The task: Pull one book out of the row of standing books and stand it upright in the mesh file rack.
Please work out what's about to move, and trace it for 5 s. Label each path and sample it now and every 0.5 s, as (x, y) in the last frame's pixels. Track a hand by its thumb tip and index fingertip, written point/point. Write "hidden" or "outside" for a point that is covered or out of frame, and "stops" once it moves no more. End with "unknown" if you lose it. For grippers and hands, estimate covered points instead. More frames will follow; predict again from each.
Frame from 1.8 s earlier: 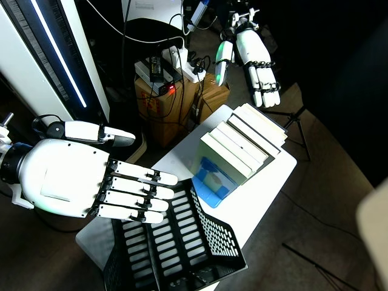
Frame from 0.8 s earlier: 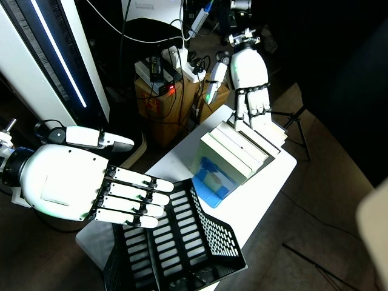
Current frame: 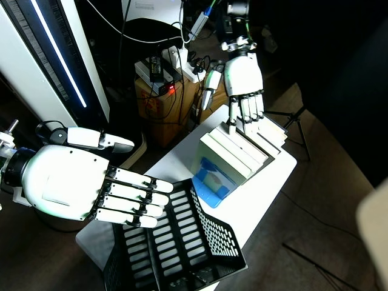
thick gray-beige book: (233, 154) (227, 149) (220, 143) (215, 139) stops
left robot hand: (133, 146)/(172, 189) (132, 147)/(171, 189) (132, 149)/(170, 191) (132, 144)/(173, 182) (133, 129)/(179, 156) (139, 118)/(187, 132) (163, 118)/(198, 115) (179, 117)/(206, 103) (182, 115)/(209, 100) (186, 113)/(212, 96) (189, 118)/(215, 100)
right robot hand: (204, 109)/(232, 133) (195, 101)/(223, 127) (183, 90)/(209, 118) (185, 82)/(211, 108) (210, 75)/(241, 94) (232, 70)/(266, 83) (243, 72)/(277, 83) (251, 72)/(283, 82) (251, 70)/(283, 79) (252, 68)/(284, 76) (252, 68)/(284, 76)

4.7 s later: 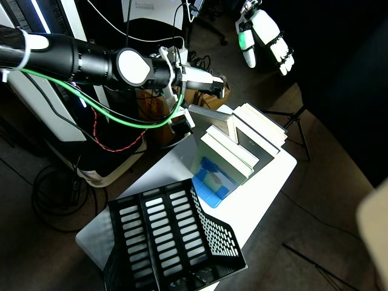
left robot hand: (188, 113)/(213, 95) (190, 122)/(217, 104) (192, 130)/(221, 113) (193, 133)/(221, 116) (194, 136)/(220, 120) (191, 134)/(217, 120) (190, 134)/(216, 119) (191, 136)/(216, 123) stops
right robot hand: (252, 67)/(284, 75) (251, 68)/(283, 76) (251, 70)/(283, 78) (255, 78)/(288, 87) (251, 90)/(284, 101) (261, 86)/(296, 96) (272, 83)/(307, 91) (272, 93)/(307, 105) (276, 97)/(314, 109) (280, 99)/(320, 112) (279, 101)/(322, 116)

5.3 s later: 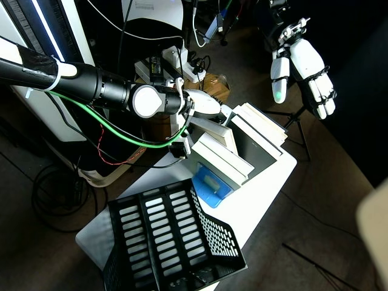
thick gray-beige book: (212, 144) (213, 142) (214, 140) (218, 138) (227, 136) (241, 142) (236, 156) (220, 178) (208, 205) (195, 232) (193, 238)
pale green book: (213, 172) (213, 172) (213, 173) (213, 172) (215, 170) (218, 165) (222, 160) stops
white paperback book: (220, 164) (220, 165) (219, 165) (220, 165) (222, 163) (225, 159) (229, 155) stops
left robot hand: (193, 138)/(215, 126) (192, 132)/(214, 121) (190, 127)/(213, 115) (189, 124)/(215, 110) (194, 124)/(220, 104) (206, 131)/(227, 101) (211, 141)/(229, 106) (204, 163)/(225, 131) (196, 194)/(220, 167) (187, 224)/(216, 203) (189, 236)/(215, 214)
right robot hand: (279, 102)/(323, 118) (279, 103)/(321, 119) (279, 104)/(320, 120) (277, 107)/(317, 122) (275, 109)/(315, 124) (275, 111)/(315, 126) (271, 111)/(310, 126) (268, 109)/(306, 124) (267, 108)/(304, 122) (266, 106)/(303, 120) (265, 105)/(300, 119)

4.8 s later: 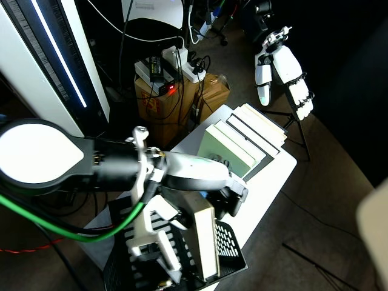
thick gray-beige book: (191, 235) (196, 242) (194, 239) (201, 231) (221, 254) (223, 256) (216, 255) (207, 259) (202, 261) stops
black mesh file rack: (172, 241) (177, 249) (178, 252) (178, 252) (178, 252) (180, 253) (181, 254) stops
left robot hand: (186, 229)/(215, 209) (192, 246)/(216, 220) (190, 241)/(215, 215) (198, 233)/(221, 207) (212, 239)/(232, 213) (214, 242)/(237, 219) (206, 243)/(230, 222) (199, 250)/(227, 232) (191, 252)/(246, 229) (176, 243)/(247, 219) (175, 204)/(238, 184)
right robot hand: (265, 105)/(301, 119) (265, 104)/(300, 118) (262, 104)/(297, 118) (261, 103)/(296, 117) (261, 103)/(295, 118) (261, 104)/(295, 117) (260, 104)/(294, 117) (258, 105)/(291, 119) (257, 105)/(291, 119) (254, 104)/(289, 118) (250, 97)/(287, 113)

